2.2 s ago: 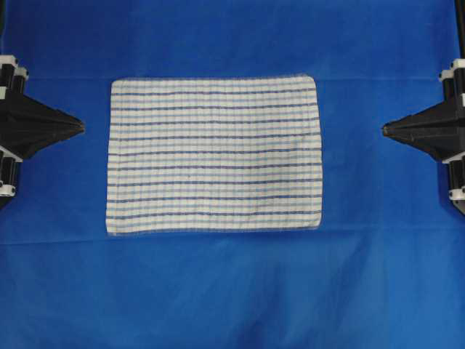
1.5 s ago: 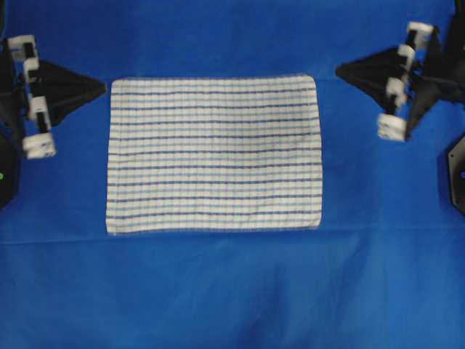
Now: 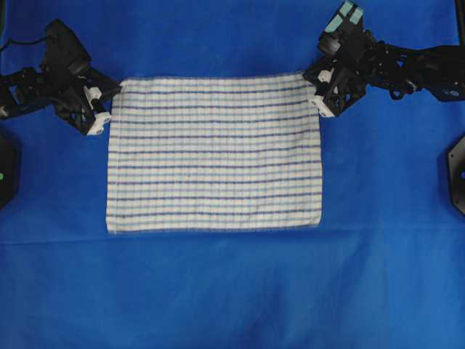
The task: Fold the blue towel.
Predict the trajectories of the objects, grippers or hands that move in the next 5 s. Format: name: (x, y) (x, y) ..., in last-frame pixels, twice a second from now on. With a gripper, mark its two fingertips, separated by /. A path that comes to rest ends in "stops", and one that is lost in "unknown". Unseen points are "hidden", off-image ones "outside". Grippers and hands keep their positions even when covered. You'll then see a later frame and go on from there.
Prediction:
blue-striped white towel: (214, 155) (214, 155) (214, 154) (214, 167) (213, 183) (212, 190) stops
robot's left gripper: (119, 86)/(121, 89) (118, 83)/(120, 86) (116, 82)/(118, 85) (117, 111)/(118, 114) (100, 163)/(100, 167) (96, 203)/(95, 207) (108, 202)/(107, 215) (111, 168)/(110, 204) (108, 143)/(112, 177) (116, 146)/(123, 177) (120, 162)/(121, 166)
robot's right gripper: (305, 81)/(313, 69) (305, 79)/(312, 67) (305, 76)/(313, 65) (300, 108)/(306, 95) (311, 172)/(314, 157) (316, 205)/(317, 189) (313, 207)/(315, 190) (306, 196)/(314, 158) (305, 166)/(318, 130) (306, 169)/(319, 135) (311, 157)/(316, 145)

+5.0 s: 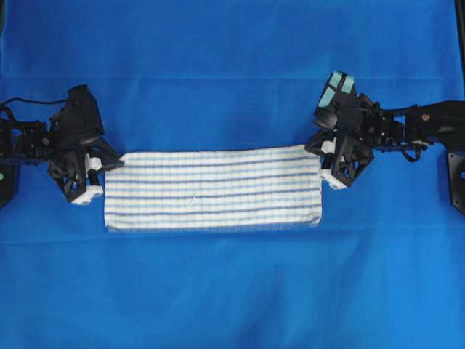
blue-striped white towel: (213, 190) (213, 173) (211, 149) (222, 140) (232, 131) (249, 129) (270, 131) (292, 133) (286, 137) (263, 142) (256, 143)
robot's left gripper: (120, 162)/(121, 166) (120, 157)/(121, 161) (105, 140)/(106, 144) (104, 139)/(105, 143) (152, 181)/(152, 185) (233, 222)/(233, 227) (279, 238)/(279, 243) (313, 247)/(312, 251) (276, 239)/(276, 244) (254, 238)/(254, 243) (249, 217)/(247, 250)
robot's right gripper: (311, 157)/(316, 145) (311, 154)/(316, 142) (319, 133)/(324, 120) (320, 124)/(324, 109) (297, 73)/(304, 60) (282, 25)/(290, 13) (267, 14)/(275, 1) (296, 23)/(305, 11) (258, 34)/(266, 21) (238, 33)/(245, 21) (232, 40)/(251, 5)

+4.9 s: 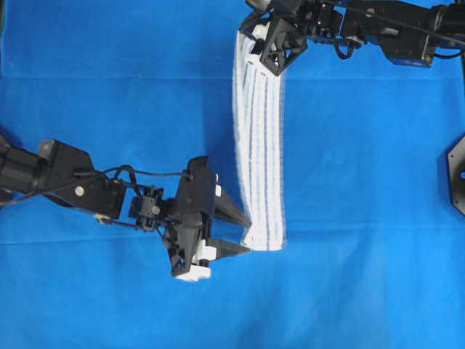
blue-striped white towel: (260, 141) (244, 148) (244, 148) (244, 148) (244, 148) (244, 148) (244, 148) (244, 146) (243, 144) (242, 146) (242, 148)
robot's left gripper: (253, 223)/(251, 253) (209, 185)/(207, 227) (170, 111)/(172, 153) (162, 98)/(166, 140) (184, 49)/(200, 95) (207, 28)/(228, 63) (216, 28)/(236, 59) (226, 45)/(228, 49) (221, 34)/(223, 37) (221, 12)/(223, 16) (222, 27)/(224, 30)
robot's right gripper: (235, 38)/(249, 13) (255, 48)/(273, 10) (294, 118)/(302, 74) (304, 127)/(311, 83) (290, 75)/(309, 35) (273, 64)/(295, 32) (273, 66)/(293, 37) (277, 60)/(285, 48) (274, 47)/(283, 36) (272, 27)/(281, 15) (277, 43)/(286, 30)

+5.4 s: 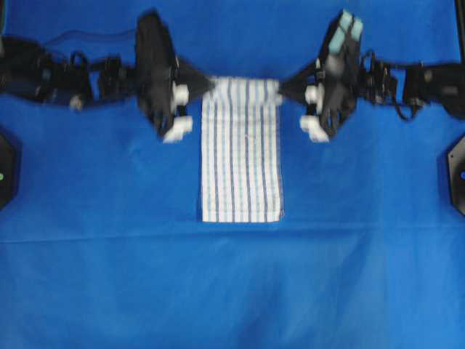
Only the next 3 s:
blue-striped white towel: (241, 150) (240, 164) (241, 170) stops
robot's left gripper: (216, 85)/(217, 89) (210, 161)/(210, 165) (210, 196)/(209, 200) (209, 195)/(209, 200) (206, 180)/(203, 219) (174, 163)/(168, 207) (102, 139)/(92, 188)
robot's right gripper: (281, 99)/(287, 84) (281, 159)/(284, 143) (284, 181)/(285, 164) (283, 190)/(285, 174) (283, 206)/(288, 166) (291, 196)/(293, 149) (353, 169)/(353, 114)

